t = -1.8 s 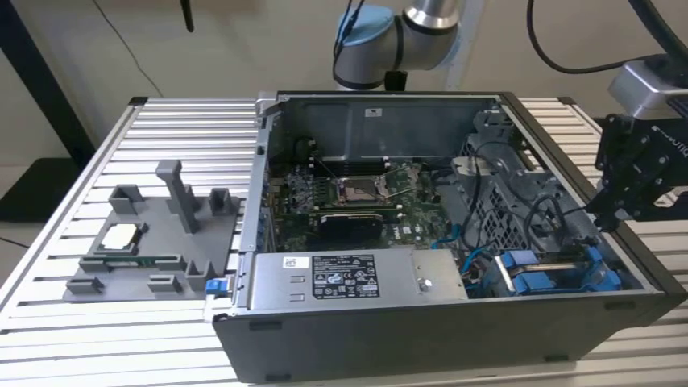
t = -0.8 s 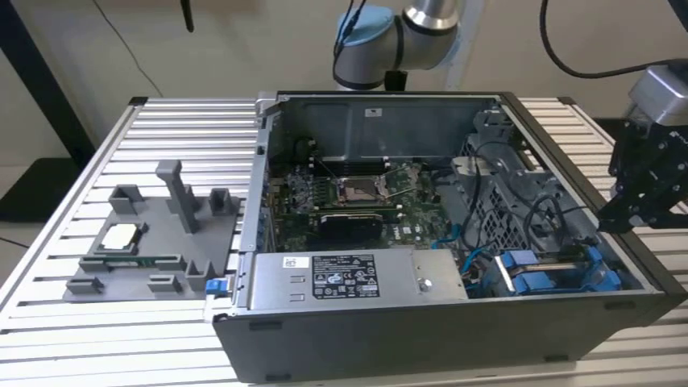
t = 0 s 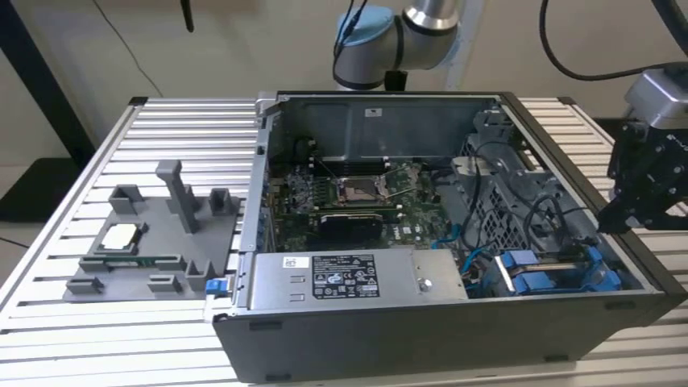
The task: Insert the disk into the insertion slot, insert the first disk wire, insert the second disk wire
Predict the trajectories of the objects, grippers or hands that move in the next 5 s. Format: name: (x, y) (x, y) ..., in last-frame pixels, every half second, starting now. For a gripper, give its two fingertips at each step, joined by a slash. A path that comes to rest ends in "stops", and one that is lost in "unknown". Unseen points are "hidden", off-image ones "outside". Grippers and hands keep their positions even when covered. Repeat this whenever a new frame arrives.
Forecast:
black disk wire: (559, 215) (559, 215) (559, 214) (557, 209) (550, 203) (542, 203) (536, 204) (535, 206) (534, 209) (533, 212) (532, 214)
gripper: (605, 219)/(614, 231) (607, 222)/(611, 227) (608, 221)/(611, 227) (610, 214)/(613, 219) (599, 211)/(602, 216) (586, 208)/(589, 213) (569, 208)/(572, 213) (556, 211)/(558, 215) (556, 218)/(558, 223) (557, 225)/(560, 230) (559, 233)/(562, 238)

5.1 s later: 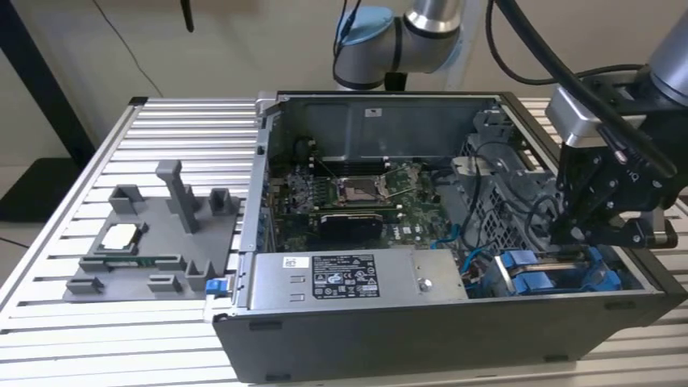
gripper: (559, 234)/(562, 239) (561, 236)/(564, 241) (560, 238)/(563, 243) (558, 242)/(561, 247) (559, 243)/(562, 248) (558, 242)/(560, 247) (559, 242)/(561, 247) (560, 243)/(562, 248) (559, 245)/(562, 250) stops

